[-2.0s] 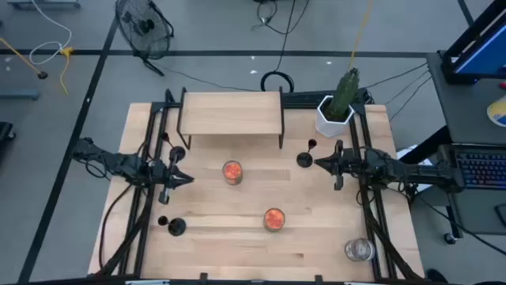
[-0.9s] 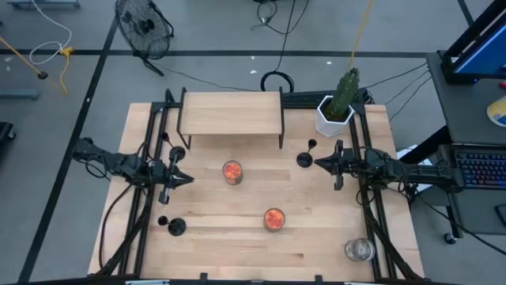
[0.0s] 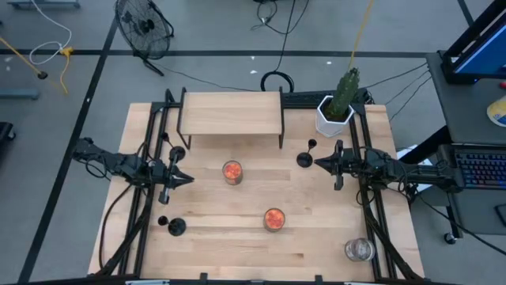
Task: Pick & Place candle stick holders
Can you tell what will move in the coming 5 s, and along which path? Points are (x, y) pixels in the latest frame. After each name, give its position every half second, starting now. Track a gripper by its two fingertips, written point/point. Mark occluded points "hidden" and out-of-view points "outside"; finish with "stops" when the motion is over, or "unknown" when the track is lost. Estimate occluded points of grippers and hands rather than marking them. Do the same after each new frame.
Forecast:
robot's left gripper: (194, 180)/(194, 182) (194, 180)/(194, 182) (194, 180)/(194, 182) (194, 177)/(194, 178) (175, 157)/(174, 159) (178, 147)/(178, 148) (183, 138)/(183, 139) (166, 135)/(167, 136) (161, 133)/(163, 133) (161, 133)/(162, 133) (157, 131)/(163, 132)

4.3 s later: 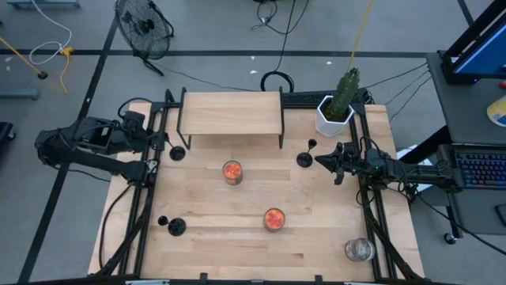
robot's left gripper: (161, 134)/(163, 134) (159, 132)/(161, 133) (156, 129)/(166, 133) (152, 134)/(162, 134) (150, 134)/(162, 134) (149, 134)/(161, 134) (148, 138)/(160, 138) (151, 136)/(163, 136) (149, 140)/(161, 141) (152, 137)/(164, 139) (156, 135)/(167, 136)

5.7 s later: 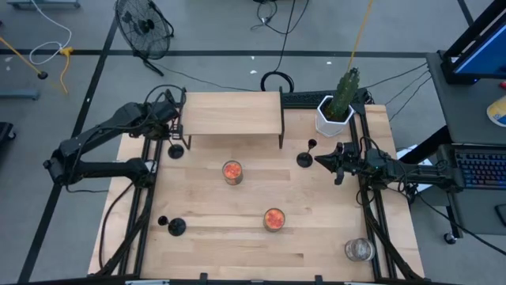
black candlestick holder: (172, 145) (168, 145) (165, 145) (163, 145) (163, 145) (159, 138) (161, 143) (175, 154) (199, 155) (207, 144) (209, 140)
robot's left gripper: (161, 134)/(162, 134) (158, 138)/(159, 138) (155, 141)/(156, 141) (157, 142)/(157, 142) (160, 144)/(160, 144) (158, 135)/(158, 135) (158, 137)/(158, 137) (164, 148)/(165, 148) (187, 146)/(187, 146) (195, 134)/(195, 134) (197, 130)/(197, 130)

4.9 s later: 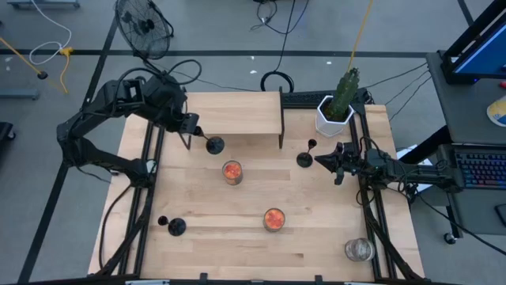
black candlestick holder: (209, 140) (209, 139) (209, 137) (209, 136) (209, 136) (216, 135) (222, 133) (231, 133) (241, 135) stops
robot's left gripper: (197, 130)/(197, 130) (196, 129)/(196, 129) (197, 128)/(197, 128) (196, 127)/(196, 127) (197, 127)/(197, 127) (203, 126)/(203, 126) (208, 124)/(208, 124) (213, 124)/(213, 124) (228, 126)/(229, 126) stops
robot's right gripper: (314, 159)/(314, 159) (316, 152)/(316, 152) (320, 142)/(320, 142) (298, 148)/(298, 147) (266, 150)/(267, 143) (250, 145)/(251, 134) (236, 139)/(238, 124) (226, 135)/(229, 118) (228, 135)/(230, 119) stops

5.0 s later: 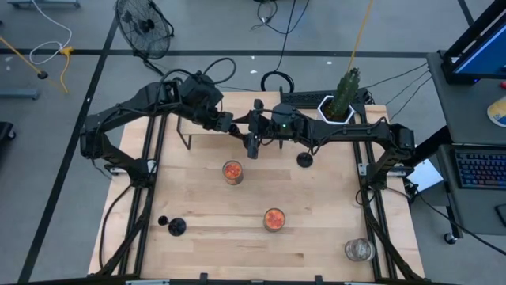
black candlestick holder: (244, 137) (244, 137) (244, 137) (246, 134) (252, 106) (264, 85) (268, 89) stops
robot's left gripper: (232, 128)/(232, 128) (233, 128)/(233, 128) (231, 126)/(233, 126) (228, 122)/(232, 123) (212, 108)/(215, 110) (203, 109)/(206, 112) stops
robot's right gripper: (229, 132)/(231, 121) (230, 130)/(231, 124) (230, 129)/(231, 124) (231, 128)/(232, 123) (238, 96)/(241, 91) (254, 68)/(258, 64) (262, 71)/(266, 68) (267, 71)/(271, 69) (265, 73)/(270, 70) (264, 74)/(272, 69) (261, 72)/(272, 65)

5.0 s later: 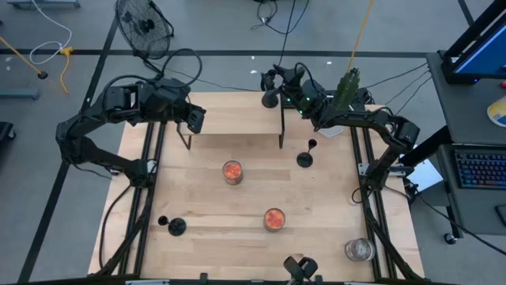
robot's left gripper: (202, 108)/(206, 111) (202, 108)/(205, 111) (204, 108)/(207, 111) (204, 111)/(208, 114) (205, 112)/(208, 115) (201, 125)/(204, 128) (200, 142)/(203, 145) (191, 173)/(194, 177) (168, 200)/(171, 203) (157, 213)/(160, 216) (155, 214)/(159, 217)
robot's right gripper: (261, 72)/(272, 65) (268, 70)/(281, 59) (270, 85)/(281, 72) (274, 98)/(283, 84) (282, 105)/(291, 91) (295, 114)/(303, 102) (303, 132)/(309, 121) (310, 136)/(315, 126) stops

